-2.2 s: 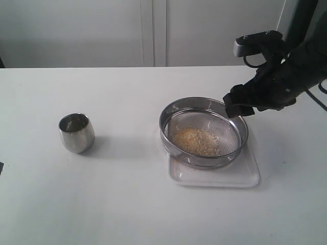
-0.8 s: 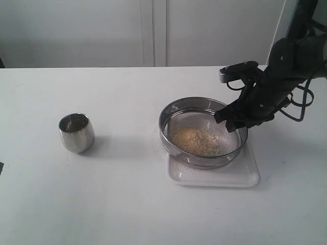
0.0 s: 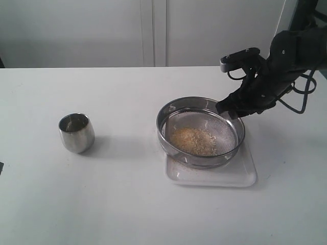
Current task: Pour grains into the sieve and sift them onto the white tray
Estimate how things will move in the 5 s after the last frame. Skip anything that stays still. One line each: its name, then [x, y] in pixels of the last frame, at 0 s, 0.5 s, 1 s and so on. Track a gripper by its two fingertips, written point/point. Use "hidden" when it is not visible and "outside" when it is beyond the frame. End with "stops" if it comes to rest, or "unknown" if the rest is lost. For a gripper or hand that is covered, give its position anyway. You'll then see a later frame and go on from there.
round metal sieve: [201, 132] [201, 135] [201, 142] [200, 136] [201, 131] [207, 132] [210, 134] [210, 135] [209, 136] [206, 132] [203, 128]
robot's right gripper: [231, 118]/[248, 113] [231, 131]/[245, 127] [236, 132]/[239, 131] [235, 124]/[238, 123] [236, 112]/[238, 112] [242, 115]/[244, 114] [243, 120]/[245, 120] [238, 123]/[249, 121] [242, 127]/[244, 126] [241, 126]/[243, 126] [236, 118]/[238, 118]

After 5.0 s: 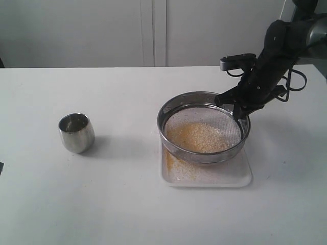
round metal sieve: [203, 128] [204, 125] [209, 123] [210, 123] [208, 123] [208, 121] [212, 123] [212, 121] [214, 118] [217, 118] [212, 113]
robot's right gripper: [236, 118]/[238, 118] [238, 119]/[240, 118] [243, 118]/[245, 118] [242, 118]/[243, 117] [241, 115]/[242, 115] [239, 114]/[241, 113] [244, 116]/[246, 116] [244, 114]/[246, 114] [247, 110]/[248, 110] [240, 107]/[242, 107] [242, 106]/[243, 106]

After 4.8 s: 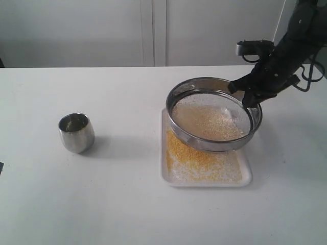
round metal sieve: [214, 115] [208, 110] [212, 120] [219, 124] [216, 124] [214, 119] [208, 110] [214, 112] [213, 115] [216, 121] [220, 127]
robot's right gripper: [243, 108]/[245, 107] [238, 102]/[240, 102] [242, 106]/[243, 106] [248, 107]/[250, 107] [248, 109]/[250, 109] [244, 105]/[246, 104] [242, 101]/[244, 101] [247, 102]/[249, 101] [245, 101]/[246, 100] [246, 105]/[248, 104] [244, 107]/[246, 106]

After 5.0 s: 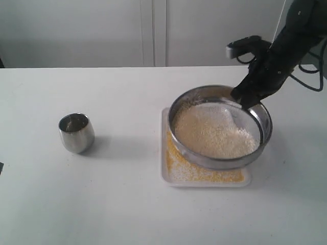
round metal sieve: [220, 127] [216, 120] [211, 113] [210, 114] [209, 113] [207, 108] [204, 112] [177, 122] [141, 148] [92, 185] [88, 195]
robot's right gripper: [244, 107]/[246, 106] [239, 105]/[240, 104] [239, 107]/[240, 106] [234, 105]/[236, 104] [239, 113]/[240, 112] [232, 109]/[234, 108] [233, 108]/[235, 107] [203, 110]/[204, 109] [166, 119]/[167, 118] [122, 138]/[123, 137] [111, 154]/[112, 153]

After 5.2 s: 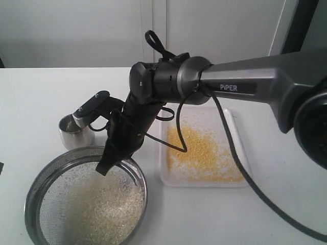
round metal sieve: [86, 199] [83, 194] stops
robot's right gripper: [112, 160]/[113, 158] [111, 155]/[112, 153] [111, 153]/[113, 151] [108, 158]/[117, 146] [104, 150]/[116, 133] [106, 153]/[120, 137] [115, 144]/[116, 142] [147, 130]/[147, 130] [201, 124]/[201, 124] [241, 120]/[241, 120] [273, 108]/[273, 108]

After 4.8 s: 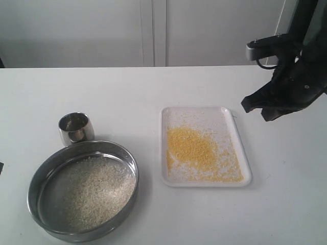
robot's right gripper: [266, 117]/[266, 117] [284, 91]/[284, 91] [313, 63]/[313, 63] outside outside outside outside outside outside outside outside

